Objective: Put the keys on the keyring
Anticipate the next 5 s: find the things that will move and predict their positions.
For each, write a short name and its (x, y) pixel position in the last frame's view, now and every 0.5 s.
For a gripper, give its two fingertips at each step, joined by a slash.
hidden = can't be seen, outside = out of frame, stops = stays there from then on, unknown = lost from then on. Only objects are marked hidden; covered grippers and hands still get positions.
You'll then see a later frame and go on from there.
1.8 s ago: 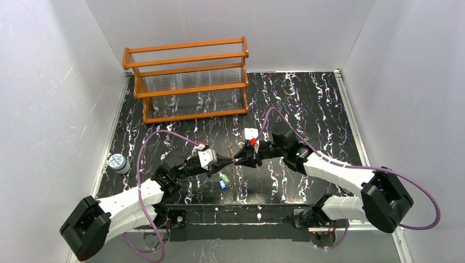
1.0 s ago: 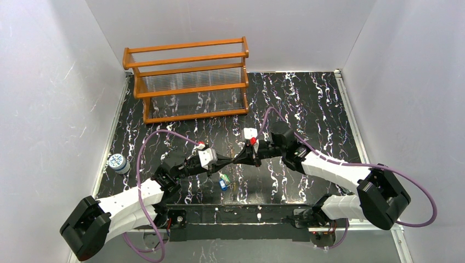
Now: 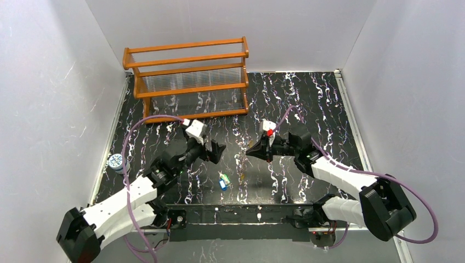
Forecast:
wire keyring with yellow tag: (246, 160) (243, 162) (248, 161) (251, 159) (249, 160) (249, 161) (249, 161) (248, 163) (246, 165) (245, 168) (243, 172)
robot's left gripper: (206, 135)/(225, 145) (209, 162)/(222, 166) (220, 168)/(227, 178) (225, 172)/(229, 182) (227, 180)/(229, 187) (228, 180)/(229, 185) (229, 182)/(230, 183) (230, 167)/(231, 168) (226, 161)/(227, 162) (231, 165)/(232, 166) (237, 171)/(237, 172)
robot's right gripper: (245, 153)/(245, 153) (246, 153)/(246, 153) (250, 152)/(250, 152) (252, 151)/(252, 151) (252, 152)/(252, 152) (252, 154)/(252, 154) (252, 154)/(252, 154) (252, 155)/(252, 155) (249, 157)/(249, 157) (246, 161)/(246, 161) (243, 166)/(243, 166)

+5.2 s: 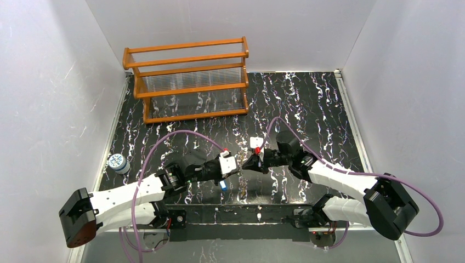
robot's left gripper: (239, 170)/(239, 171) (240, 168)/(241, 169) (238, 169)/(238, 170) (238, 170)/(239, 171) (239, 167)/(240, 168) (237, 163)/(238, 164) (236, 162)/(236, 163) (234, 163)/(235, 164) (223, 156)/(233, 168) (224, 153)/(231, 164) (232, 158)/(235, 168)

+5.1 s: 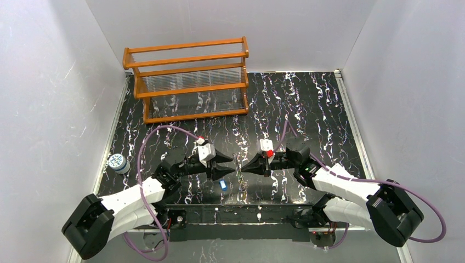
robot's left gripper: (233, 160)/(235, 169) (236, 165)/(237, 170) (238, 168)/(239, 171) (239, 167)/(239, 168) (237, 161)/(237, 162) (233, 169)/(233, 171) (235, 168)/(235, 169) (235, 168)/(236, 169) (235, 167)/(235, 168) (235, 167)/(235, 168) (229, 161)/(232, 171)
robot's right gripper: (240, 169)/(240, 169) (240, 170)/(240, 170) (239, 168)/(239, 168) (239, 167)/(239, 167) (239, 167)/(240, 158) (237, 166)/(237, 159) (236, 167)/(235, 162) (235, 166)/(235, 164) stops

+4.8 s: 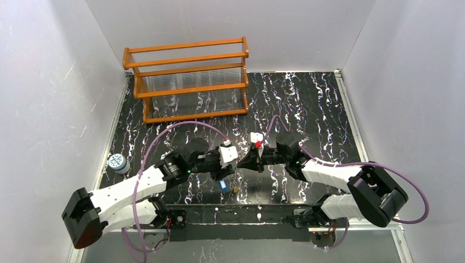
robot's left gripper: (232, 161)/(235, 171) (228, 161)/(232, 170) (230, 162)/(232, 170) (234, 169)/(234, 175) (235, 172)/(235, 173) (236, 173)/(236, 174) (232, 169)/(233, 173) (232, 167)/(234, 174) (235, 169)/(236, 173) stops

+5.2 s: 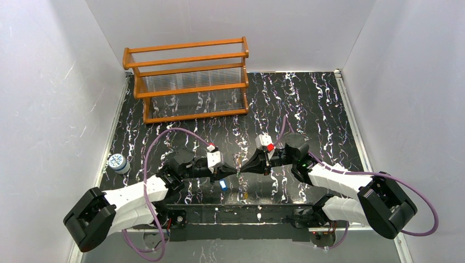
wire keyring with yellow tag: (242, 177) (242, 177) (240, 177) (240, 177) (240, 177) (238, 174) (235, 169) (233, 171) (234, 172) stops
key with green tag: (238, 175) (238, 175) (238, 175) (238, 176) (238, 176) (236, 173) (231, 169) (230, 170) (230, 170) (231, 169) (234, 168)
robot's left gripper: (237, 170)/(237, 172) (234, 164)/(236, 170) (236, 168)/(237, 173) (237, 168)/(238, 173) (238, 168)/(239, 171) (238, 166)/(238, 167) (234, 161)/(234, 162) (231, 166)/(231, 167) (232, 166)/(232, 167) (232, 165)/(232, 166) (231, 159)/(233, 168)
robot's right gripper: (239, 170)/(239, 170) (239, 170)/(239, 170) (239, 170)/(239, 170) (239, 170)/(239, 170) (239, 170)/(239, 170) (239, 171)/(239, 164) (238, 166)/(237, 156) (234, 165)/(234, 160) (232, 164)/(232, 164) stops

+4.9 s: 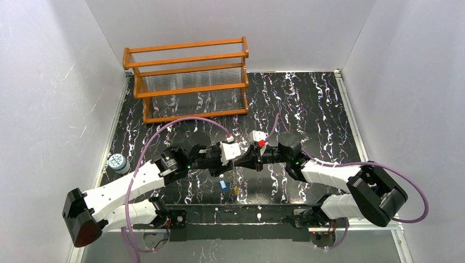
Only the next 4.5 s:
wire keyring with yellow tag: (236, 171) (241, 169) (241, 171) (241, 171) (243, 171) (244, 172) (242, 176) stops
robot's left gripper: (231, 159)/(233, 168) (232, 162)/(234, 170) (235, 161)/(236, 166) (239, 163)/(240, 166) (241, 165)/(241, 166) (239, 161)/(239, 162) (233, 172)/(233, 173) (235, 170)/(235, 171) stops
robot's right gripper: (233, 164)/(233, 164) (240, 161)/(240, 161) (241, 161)/(241, 161) (241, 162)/(241, 162) (241, 162)/(241, 162) (243, 166)/(242, 156) (238, 168)/(237, 161) stops

